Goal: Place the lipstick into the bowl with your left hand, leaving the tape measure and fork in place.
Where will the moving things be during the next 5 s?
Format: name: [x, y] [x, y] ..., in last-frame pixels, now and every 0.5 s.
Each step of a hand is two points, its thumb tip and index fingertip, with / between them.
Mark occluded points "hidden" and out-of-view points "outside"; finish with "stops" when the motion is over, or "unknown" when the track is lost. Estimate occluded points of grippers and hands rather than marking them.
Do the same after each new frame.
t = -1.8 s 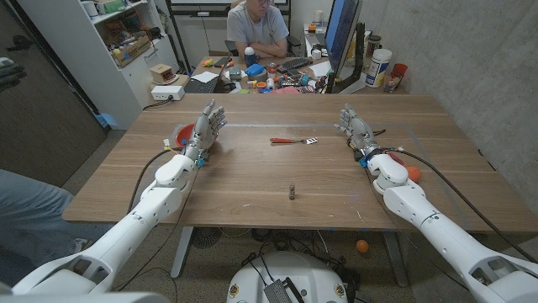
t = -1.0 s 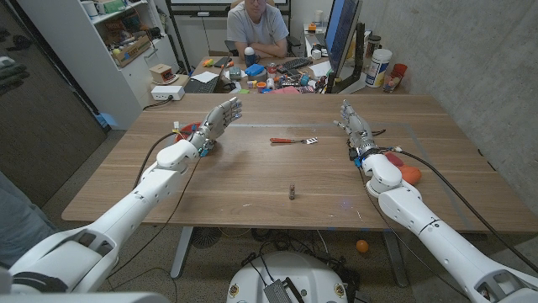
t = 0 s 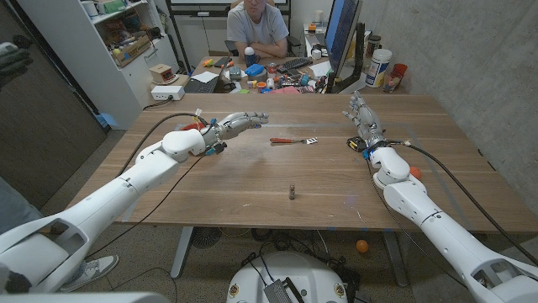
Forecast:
left robot hand: [260, 125]/[268, 115] [271, 136]/[273, 126] [275, 147]/[280, 134] [279, 158]/[287, 142] [281, 164]/[292, 147] [286, 168]/[302, 154] [290, 177]/[310, 163] [294, 187]/[318, 172] [294, 195]/[320, 181] [289, 199]/[312, 189] [286, 196]/[300, 195]
right robot hand: [343, 113]/[356, 91] [339, 108]/[350, 87] [338, 106]/[350, 85] [338, 105]/[350, 84] [337, 102]/[351, 80] [339, 100]/[353, 78] [341, 100]/[354, 77] [343, 100]/[356, 77] [344, 100]/[358, 77] [345, 103]/[358, 80] [353, 108]/[365, 85]

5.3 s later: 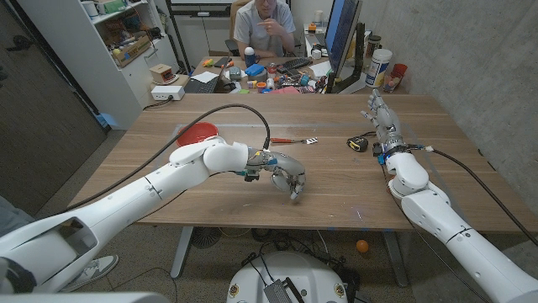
lipstick: [292, 189] [292, 182] [292, 176] [292, 171] [287, 163] [275, 154] [256, 146] [235, 140] [217, 133] [204, 129] [193, 128]
left robot hand: [288, 189]/[293, 199] [288, 186]/[293, 194] [287, 182]/[294, 189] [284, 178]/[294, 184] [278, 170]/[290, 176] [266, 161]/[279, 166] [247, 154]/[261, 157] [226, 149]/[240, 150] [208, 144]/[222, 142] [197, 138]/[211, 136] [186, 137]/[199, 134]
right robot hand: [362, 113]/[375, 89] [364, 114]/[377, 90] [365, 116]/[380, 92] [363, 113]/[377, 89] [361, 112]/[375, 87] [361, 111]/[375, 87] [359, 112]/[372, 87] [355, 113]/[368, 87] [351, 114]/[363, 89] [349, 114]/[360, 90] [347, 115]/[359, 91]

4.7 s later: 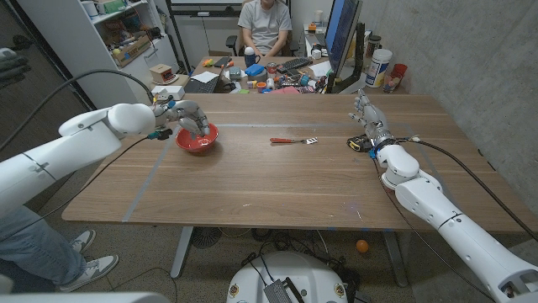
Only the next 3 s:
lipstick: [200, 128] [188, 128] [194, 131] [200, 134] [201, 136] stops
left robot hand: [193, 137]/[207, 135] [182, 137]/[194, 133] [187, 138]/[200, 135] [193, 139]/[205, 138] [197, 137]/[210, 135] [201, 134]/[215, 130] [203, 133]/[219, 128]

